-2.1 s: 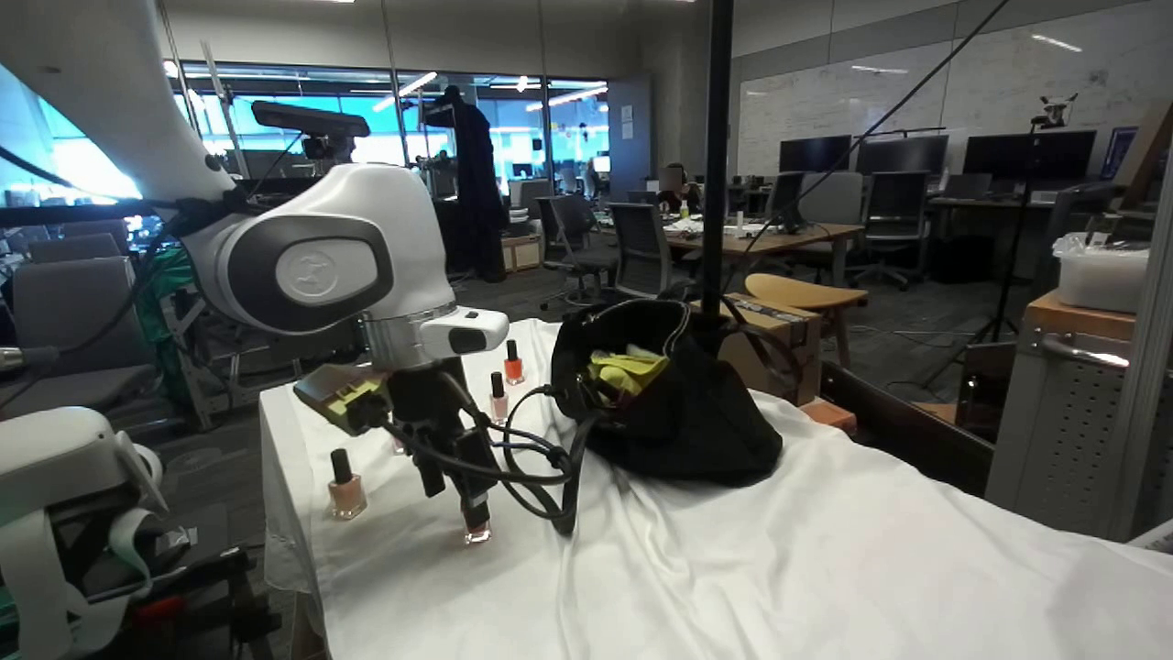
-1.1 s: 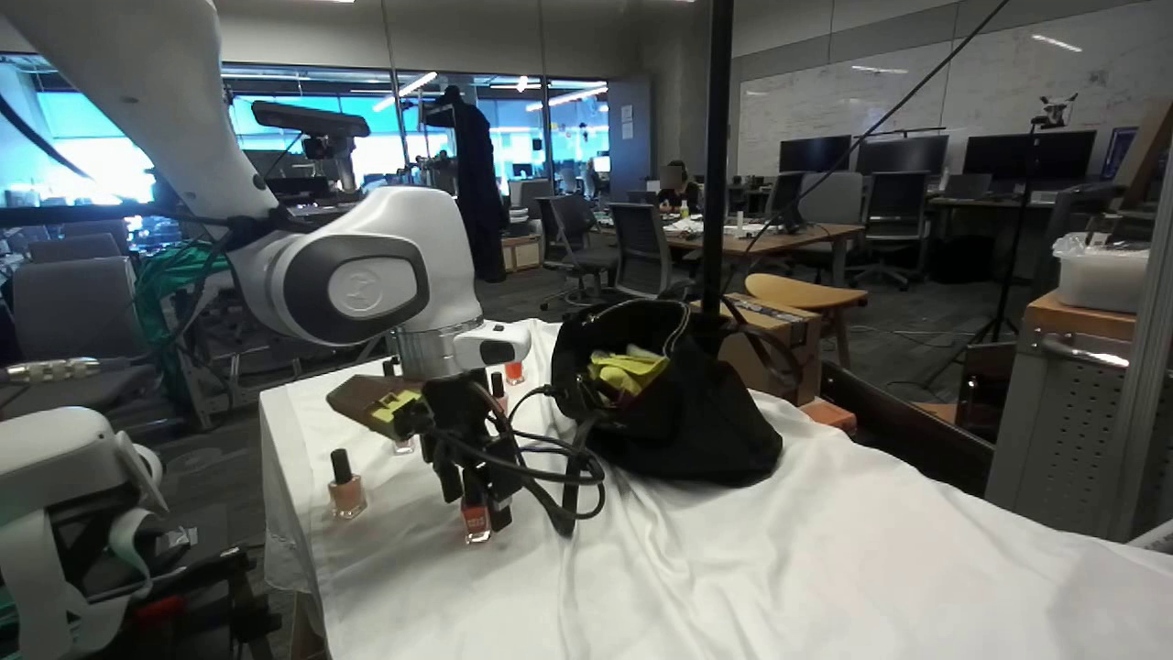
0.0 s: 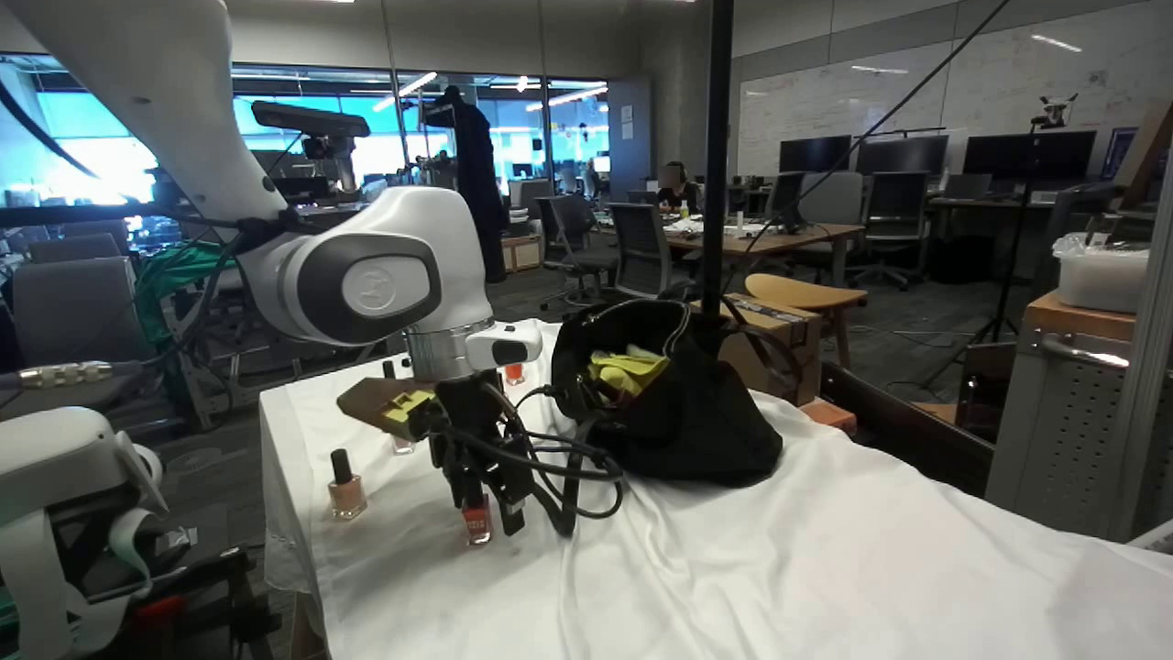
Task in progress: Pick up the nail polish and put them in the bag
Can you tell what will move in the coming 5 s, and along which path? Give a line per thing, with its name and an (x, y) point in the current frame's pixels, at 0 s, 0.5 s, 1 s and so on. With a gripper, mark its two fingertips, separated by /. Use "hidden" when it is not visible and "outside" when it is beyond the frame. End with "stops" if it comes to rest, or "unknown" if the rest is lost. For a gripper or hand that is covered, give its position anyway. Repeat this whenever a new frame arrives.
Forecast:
red nail polish bottle: (475, 511) (475, 511) (475, 511) (473, 513) (467, 519) (473, 505) (511, 435) (550, 367) (602, 337) (634, 341) hidden
gripper: (515, 527)/(467, 504) (515, 527)/(465, 506) (515, 526)/(463, 508) (509, 530)/(469, 517) (499, 529)/(476, 523) (501, 523)/(477, 520) (530, 462)/(506, 463) (585, 377)/(561, 384) (638, 341)/(614, 352) (679, 350)/(654, 361) (694, 338)/(649, 357)

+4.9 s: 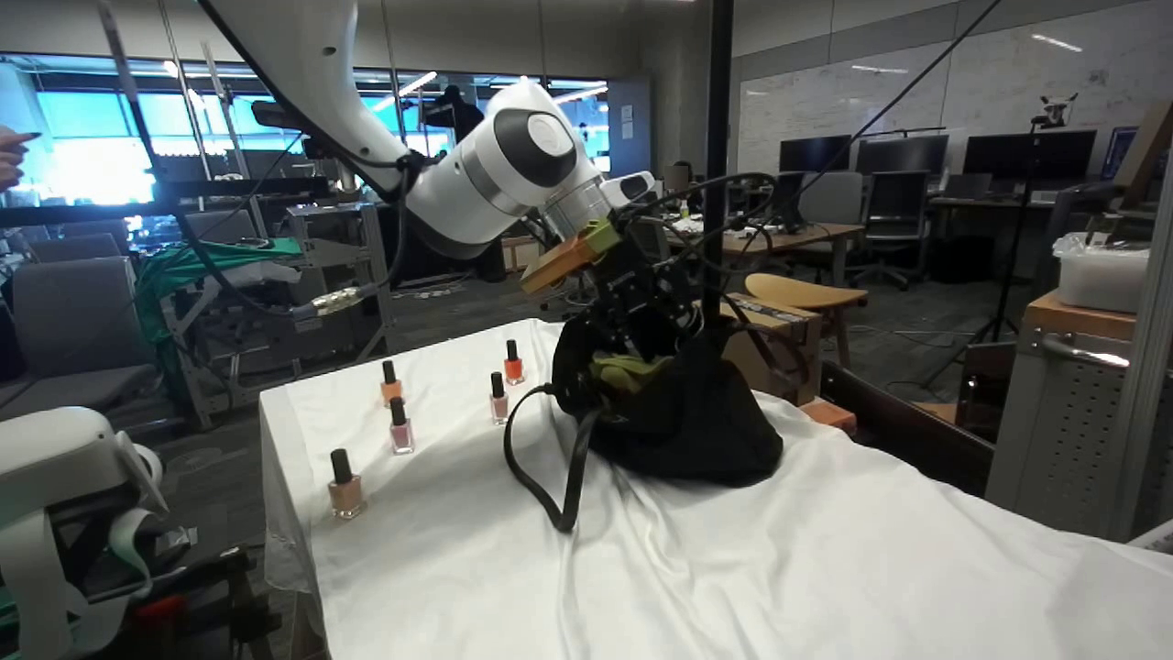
gripper: (691, 342)/(653, 359) (693, 330)/(636, 354) (656, 348)/(599, 366) (602, 381)/(549, 391) (539, 421)/(491, 421) (485, 442)/(444, 434) (445, 455)/(407, 441) (417, 466)/(383, 445) (392, 473)/(356, 449) (374, 475)/(338, 447) (362, 477)/(325, 450)

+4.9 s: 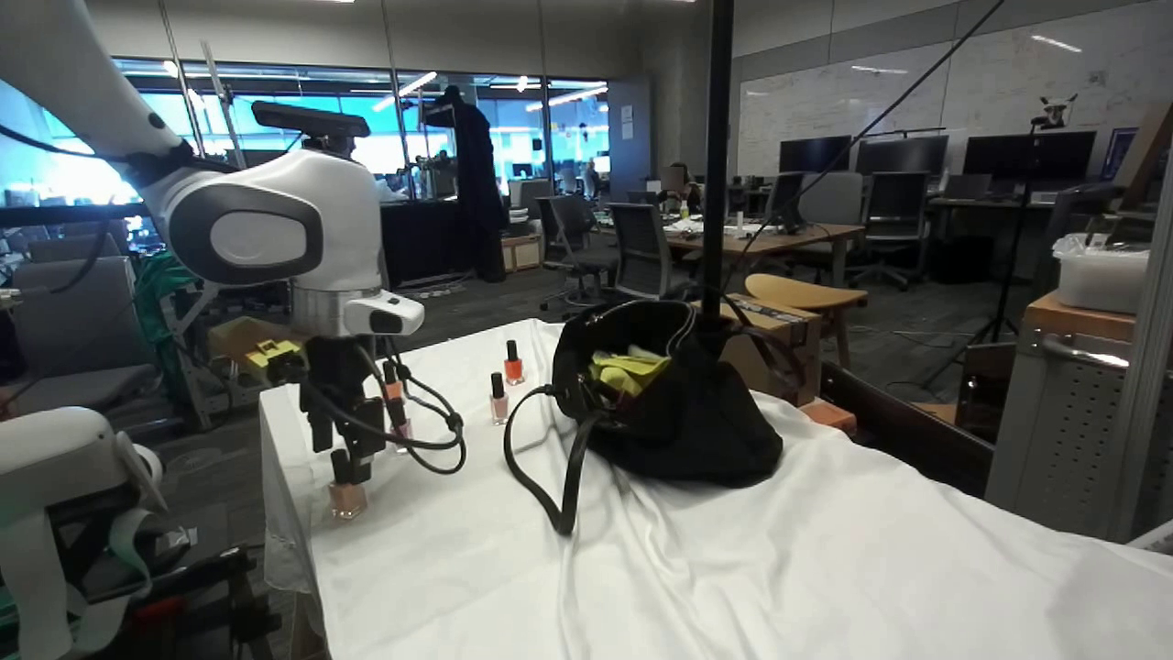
gripper: (361, 478)/(325, 450) (360, 474)/(323, 448) (360, 474)/(323, 447) (356, 480)/(320, 453) (358, 486)/(323, 457) (370, 490)/(336, 461) (374, 498)/(340, 469) (373, 506)/(339, 476) (376, 511)/(342, 481) stops

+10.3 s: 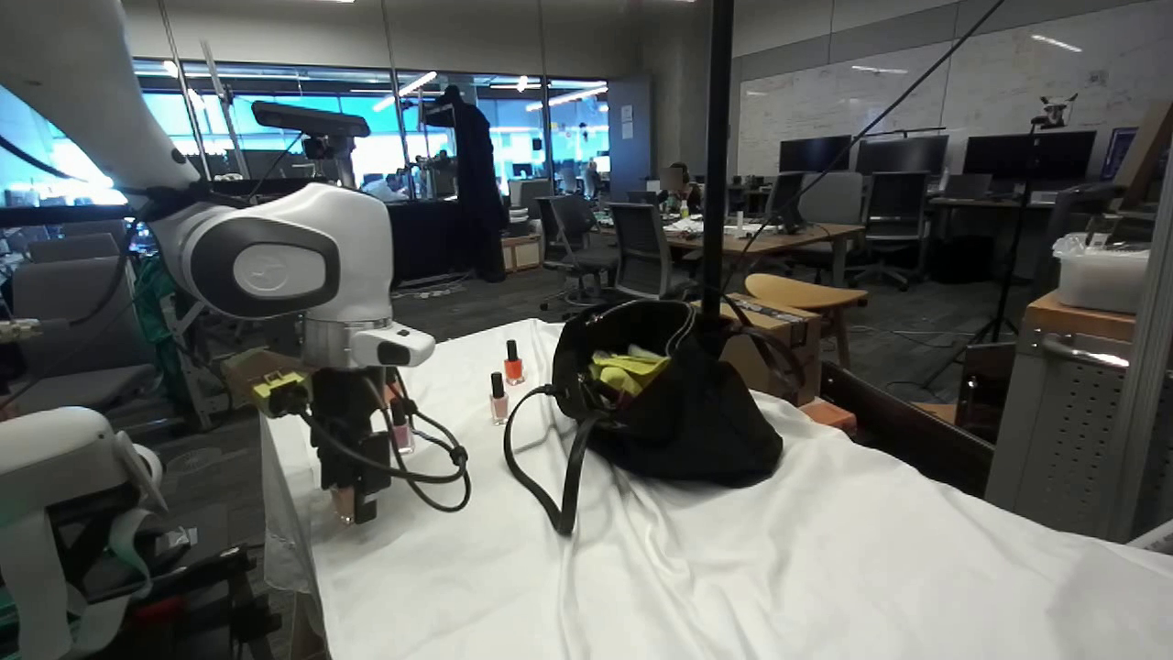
beige nail polish bottle: (348, 491) (347, 491) (352, 493) (367, 483) (423, 430) (482, 374) (559, 339) (610, 337) (629, 353) (621, 376) (620, 378)
gripper: (367, 516)/(334, 486) (356, 524)/(329, 502) (356, 525)/(339, 512) (372, 512)/(354, 500) (412, 469)/(391, 461) (492, 400)/(469, 398) (573, 359)/(550, 359) (629, 353)/(606, 353) (655, 358)/(620, 358) (659, 351)/(605, 353) (626, 351)/(570, 356)

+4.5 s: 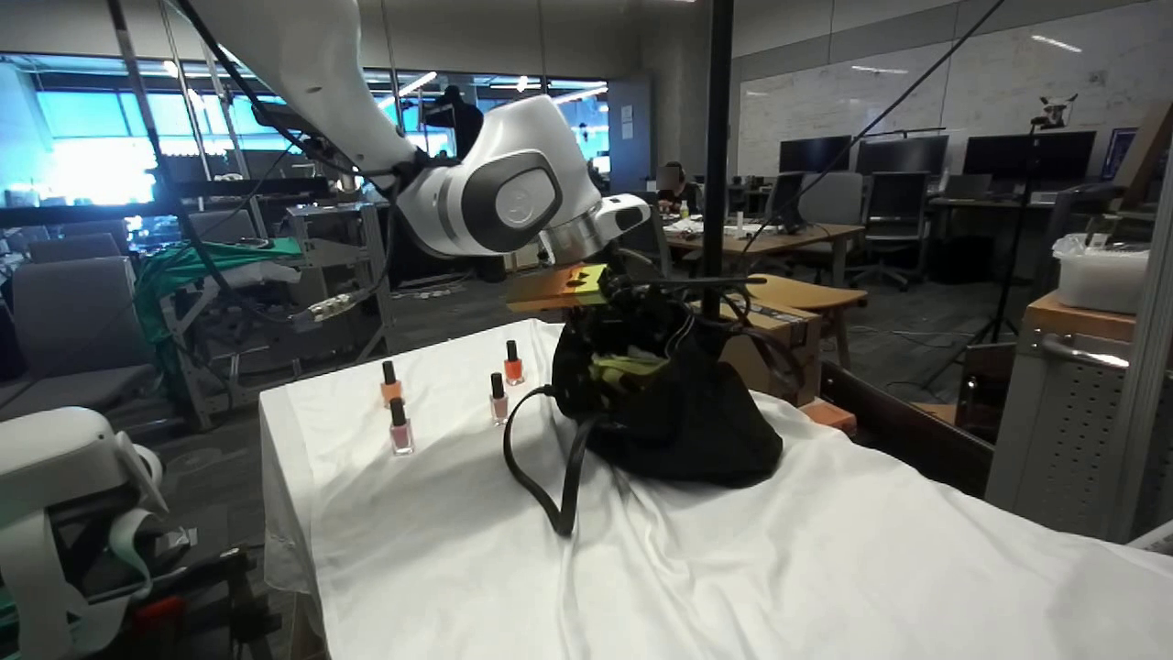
gripper: (660, 351)/(606, 353) (631, 352)/(574, 357) (547, 365)/(497, 367) (470, 402)/(431, 394) (427, 415)/(393, 395) (402, 407)/(368, 387) (385, 407)/(353, 389) (402, 406)/(378, 387) (424, 427)/(405, 407) (430, 443)/(413, 422) (426, 447)/(409, 425)

